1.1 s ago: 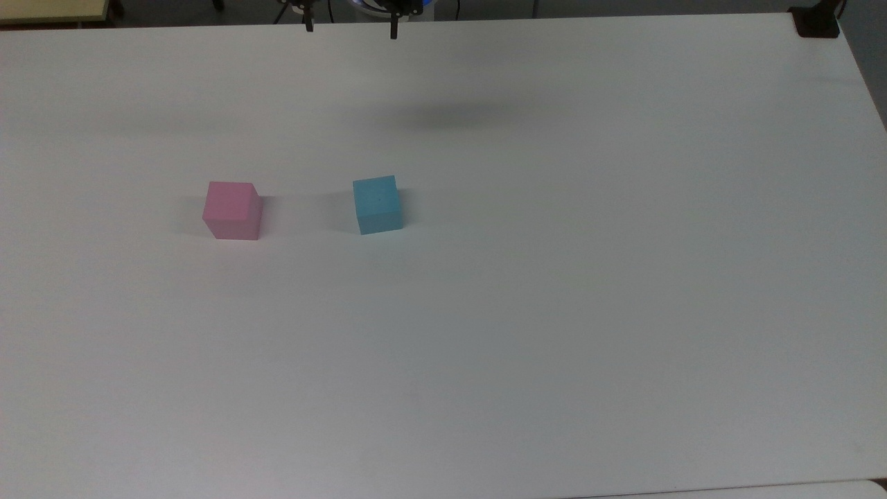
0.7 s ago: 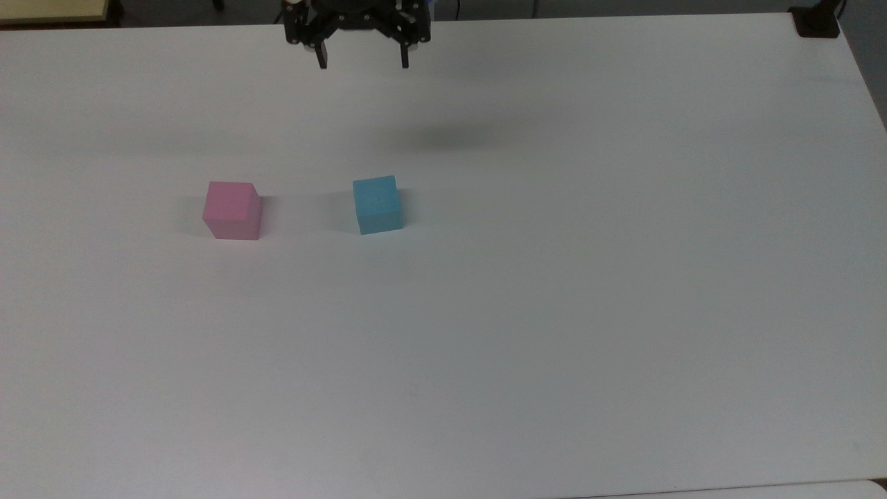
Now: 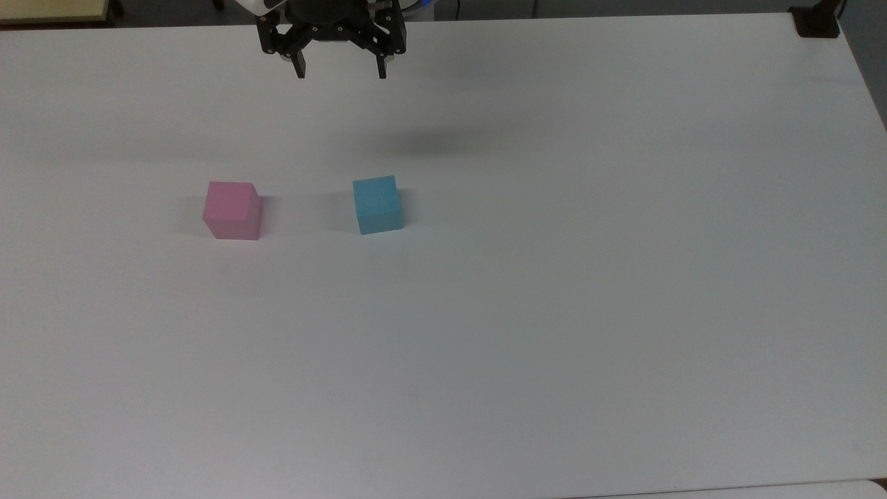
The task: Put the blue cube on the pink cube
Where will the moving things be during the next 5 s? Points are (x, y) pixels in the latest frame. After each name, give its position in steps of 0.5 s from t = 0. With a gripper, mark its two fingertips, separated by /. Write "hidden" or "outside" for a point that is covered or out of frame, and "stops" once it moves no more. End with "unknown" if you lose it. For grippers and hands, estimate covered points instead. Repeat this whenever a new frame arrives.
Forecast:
blue cube: (377, 205) (377, 205) (377, 205) (381, 207) (381, 208) (308, 185) (218, 170) (222, 181) (223, 187) (218, 191) (218, 191)
gripper: (305, 73)/(378, 72) (322, 112)/(393, 110) (323, 163)/(387, 158) (359, 201)/(416, 192) (361, 208)/(400, 202) (290, 183)/(335, 180) (182, 163)/(228, 163) (201, 176)/(244, 175) (204, 182)/(247, 182) (199, 187)/(242, 187) (183, 184)/(248, 187)

